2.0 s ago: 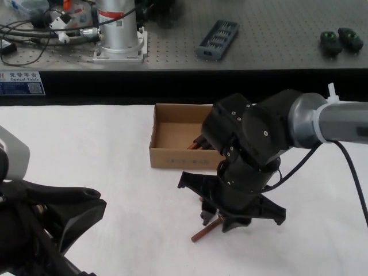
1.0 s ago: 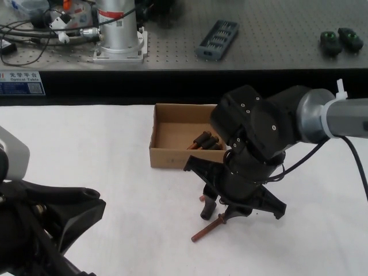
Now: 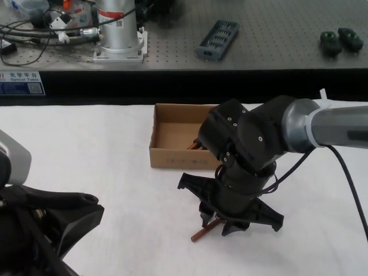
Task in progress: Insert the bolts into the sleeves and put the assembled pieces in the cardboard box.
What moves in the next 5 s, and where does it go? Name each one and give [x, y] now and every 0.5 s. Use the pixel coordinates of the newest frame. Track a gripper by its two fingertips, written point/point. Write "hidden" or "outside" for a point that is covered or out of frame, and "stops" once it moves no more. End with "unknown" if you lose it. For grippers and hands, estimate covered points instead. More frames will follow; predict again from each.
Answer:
copper flange bolt: [209, 228] [214, 233] [219, 229] [240, 176] [286, 139] [290, 190] [286, 198] [264, 197] [258, 196] [258, 193] [258, 186]
black sleeve: [90, 204] [88, 211] [88, 214] [100, 216] [155, 246] [230, 267] [256, 253] [258, 249] [259, 246] [260, 244] [259, 241]
robot's left gripper: [82, 186]/[94, 195] [81, 192]/[92, 202] [79, 197]/[91, 206] [84, 196]/[95, 206] [139, 222]/[147, 235] [212, 250]/[217, 267] [251, 245]/[257, 264] [251, 236]/[257, 255] [252, 236]/[257, 255] [252, 233]/[258, 252] [252, 230]/[258, 250]
robot's right gripper: [206, 224]/[222, 232] [209, 226]/[224, 234] [215, 230]/[218, 231] [228, 159]/[231, 159] [298, 117]/[301, 115] [288, 178]/[290, 175] [282, 181]/[282, 176] [257, 191]/[257, 186] [253, 178]/[253, 173] [253, 178]/[253, 174] [253, 172]/[253, 167]

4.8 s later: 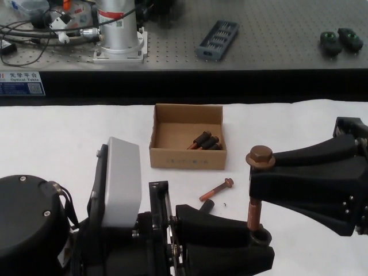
copper flange bolt: [258, 187] [258, 185] [258, 191] [249, 202] [224, 194] [191, 147] [196, 99] [203, 90] [198, 116] [193, 135] [188, 139]
black sleeve: [260, 243] [258, 237] [255, 228] [249, 211] [226, 184] [193, 136] [198, 91] [205, 84] [199, 110] [195, 129] [190, 133]
robot's left gripper: [252, 230]/[258, 250] [250, 224]/[256, 243] [246, 211]/[253, 229] [245, 214]/[252, 231] [232, 175]/[241, 189] [186, 131]/[197, 136] [200, 74]/[210, 75] [213, 70]/[222, 69] [206, 96]/[214, 96] [203, 124]/[210, 124] [198, 121]/[205, 122]
robot's right gripper: [253, 172]/[253, 168] [253, 173]/[253, 169] [252, 178]/[253, 174] [253, 227]/[257, 204] [261, 195]/[272, 176] [356, 167]/[358, 166] [358, 171]/[360, 170] [358, 171]/[360, 170] [358, 191]/[360, 190] stops

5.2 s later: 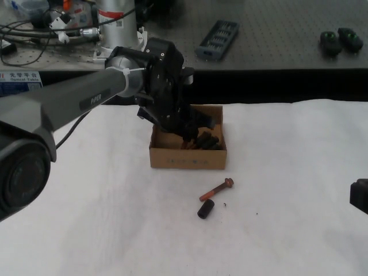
robot's left gripper: [196, 125]/[203, 126] [197, 125]/[204, 126] [198, 121]/[210, 122] [191, 71]/[202, 71] [194, 114]/[205, 116] [152, 169]/[164, 172] [113, 183]/[126, 187] [103, 169]/[116, 175] stops
robot's right gripper: [358, 193]/[360, 192] [358, 193]/[360, 192] [358, 193]/[360, 192] [358, 166]/[360, 165] [344, 163]/[346, 163] [275, 141]/[277, 142] [230, 150]/[232, 151] [214, 175]/[215, 176] [209, 187]/[223, 198] [222, 174]/[233, 184] [219, 187]/[224, 191]

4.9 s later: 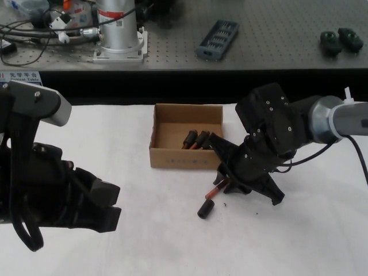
copper flange bolt: [220, 187] [221, 187] [248, 154] [291, 147] [335, 145] [357, 145] [357, 145] [357, 145] [356, 141] [343, 124] [305, 112]
black sleeve: [206, 209] [206, 209] [206, 209] [206, 209] [206, 209] [206, 209] [206, 209] [206, 208] [211, 199] [223, 163] [206, 155]
robot's left gripper: [103, 169]/[116, 175] [103, 169]/[116, 175] [120, 187]/[132, 194] [136, 192]/[147, 198] [191, 179]/[202, 185] [208, 174]/[218, 180] [214, 186]/[224, 192] [214, 203]/[223, 210] [219, 198]/[225, 203] [236, 140]/[245, 144] [205, 143]/[215, 147]
robot's right gripper: [218, 185]/[226, 193] [220, 188]/[222, 190] [246, 153]/[249, 154] [289, 149]/[292, 149] [344, 136]/[348, 135] [361, 141]/[365, 141] [361, 141]/[365, 141] [361, 141]/[365, 141] [361, 141]/[366, 141] [353, 117]/[357, 116] [315, 106]/[318, 104]

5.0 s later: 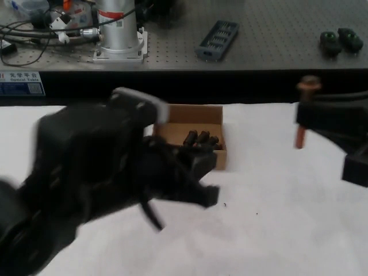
copper flange bolt: [305, 112] [226, 150] [163, 180] [167, 179] [171, 178] [175, 175] [177, 170] [180, 165] [183, 151] [186, 102] [191, 93]
black sleeve: [206, 155] [189, 193] [175, 223] [176, 222] [176, 221] [177, 216] [179, 193] [181, 169] [184, 141] [188, 93] [193, 85]
robot's left gripper: [205, 143]/[215, 147] [167, 206]/[173, 219] [164, 222]/[170, 235] [162, 215]/[167, 230] [162, 215]/[167, 230] [161, 216]/[167, 231] [148, 190]/[154, 202] [139, 176]/[145, 187] [176, 134]/[184, 138] [172, 76]/[182, 76] [202, 75]/[210, 74]
robot's right gripper: [315, 106]/[318, 104] [228, 110]/[229, 108] [152, 179]/[154, 176] [157, 159]/[159, 156] [172, 167]/[174, 164] [169, 173]/[171, 170] [166, 176]/[169, 171] [167, 174]/[181, 156] [245, 143]/[246, 141] [287, 154]/[289, 153] [345, 164]/[347, 163]

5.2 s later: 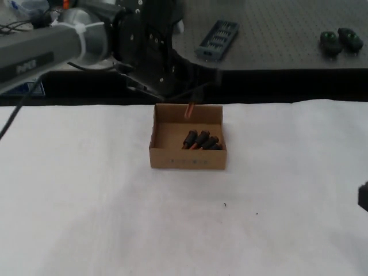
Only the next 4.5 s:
copper flange bolt: [193, 101] [188, 110] [180, 137] [176, 137] [177, 139] [179, 141] stops
black sleeve: [195, 93] [190, 103] [182, 131] [178, 131] [179, 135] [180, 137] stops
robot's left gripper: [201, 83]/[209, 83] [195, 95]/[203, 94] [189, 124]/[197, 123] [180, 125]/[187, 124] [183, 127]/[190, 127] [182, 127]/[194, 127] [183, 55]/[191, 55] [146, 3]/[156, 4] [70, 80]/[82, 82] [39, 192]/[50, 197]
robot's right gripper: [365, 193]/[367, 191] outside outside outside outside outside outside outside outside outside

